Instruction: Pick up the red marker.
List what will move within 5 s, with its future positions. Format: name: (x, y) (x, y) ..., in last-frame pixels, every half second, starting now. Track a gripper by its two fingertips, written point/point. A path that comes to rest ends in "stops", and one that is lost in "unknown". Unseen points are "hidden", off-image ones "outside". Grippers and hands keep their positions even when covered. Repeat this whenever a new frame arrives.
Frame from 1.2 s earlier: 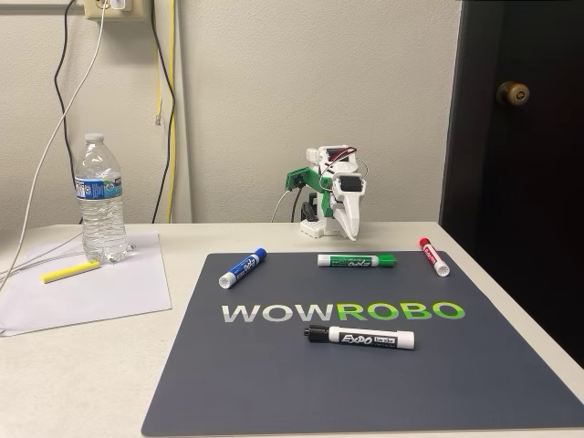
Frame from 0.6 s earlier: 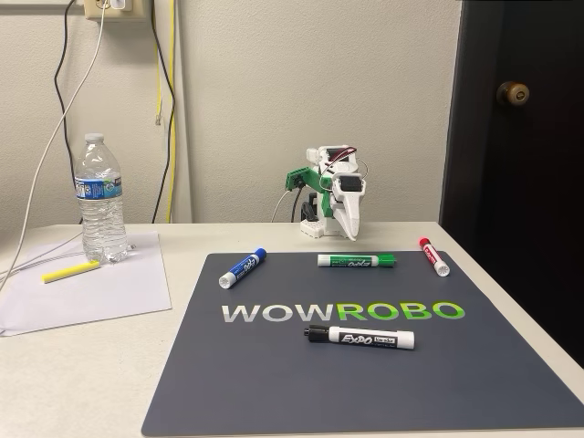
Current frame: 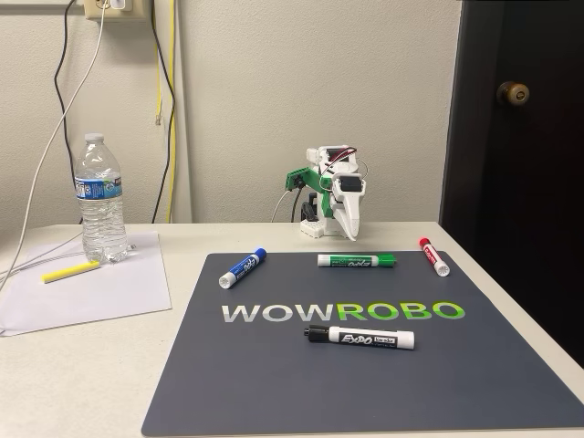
white robot gripper: (352, 240)/(355, 239) (352, 240)/(355, 239) (352, 240)/(355, 239) (356, 231)/(359, 230) (378, 205)/(382, 203) (411, 219)/(416, 217) (412, 235)/(445, 232) (409, 249)/(454, 243) (413, 258)/(449, 254) (418, 258)/(442, 257) (422, 251)/(441, 248)

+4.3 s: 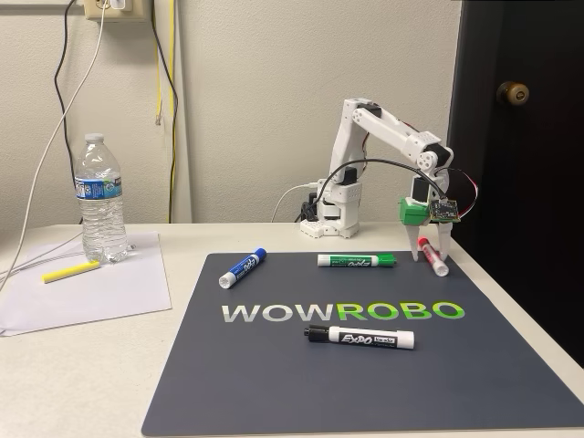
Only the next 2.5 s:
red marker: (433, 256) (432, 249) (432, 241) (431, 209) (394, 180) (375, 169)
white robot gripper: (416, 261)/(443, 260) (420, 254)/(442, 252) (424, 247)/(441, 243) (426, 217)/(439, 214) (388, 187)/(395, 178) (368, 175)/(371, 164)

